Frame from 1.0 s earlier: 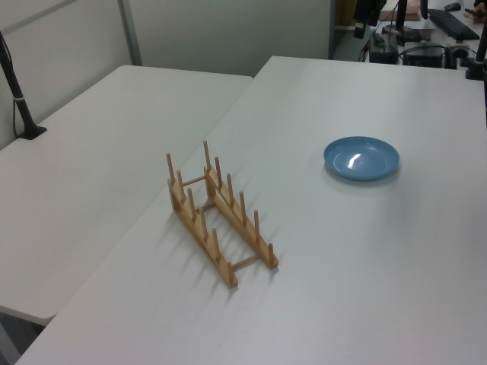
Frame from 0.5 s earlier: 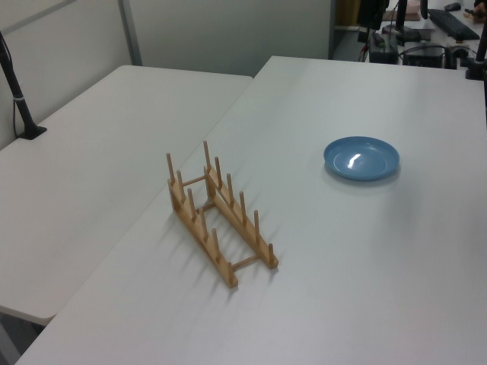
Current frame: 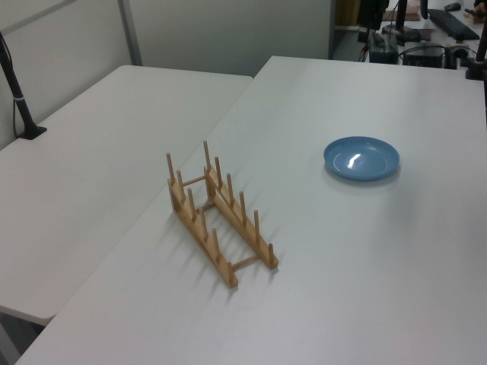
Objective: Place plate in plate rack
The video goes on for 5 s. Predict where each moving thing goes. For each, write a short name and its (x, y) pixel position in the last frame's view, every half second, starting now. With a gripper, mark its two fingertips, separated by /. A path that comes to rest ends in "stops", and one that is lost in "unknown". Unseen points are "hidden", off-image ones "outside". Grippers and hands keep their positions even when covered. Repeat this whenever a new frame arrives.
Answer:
blue plate: (361, 158) (361, 158) (361, 158) (361, 158) (361, 158) (361, 158) (361, 158) (361, 158) (353, 157) (333, 131) (295, 87)
gripper: (375, 30)/(362, 42) (375, 30)/(362, 42) (374, 30)/(368, 42) (385, 33)/(390, 46) (389, 61)/(390, 74) (377, 103)/(375, 118) (364, 127)/(359, 143) (362, 140)/(359, 148) (359, 140)/(358, 142) (344, 110)/(344, 111) (306, 53)/(305, 54)

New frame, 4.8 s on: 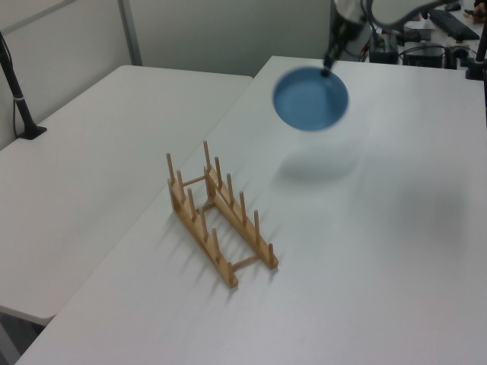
blue plate: (310, 98) (269, 70) (239, 61) (223, 86) (207, 95) (193, 130) (202, 144) (196, 148) stops
gripper: (324, 74)/(323, 75) (292, 43)/(291, 44) (269, 31)/(267, 32) (250, 52)/(249, 54) (231, 59)/(230, 61) (214, 92)/(213, 94) (213, 100)/(210, 107) (216, 86)/(205, 110) (243, 21)/(216, 36) (333, 16)/(302, 22) (388, 13)/(371, 23)

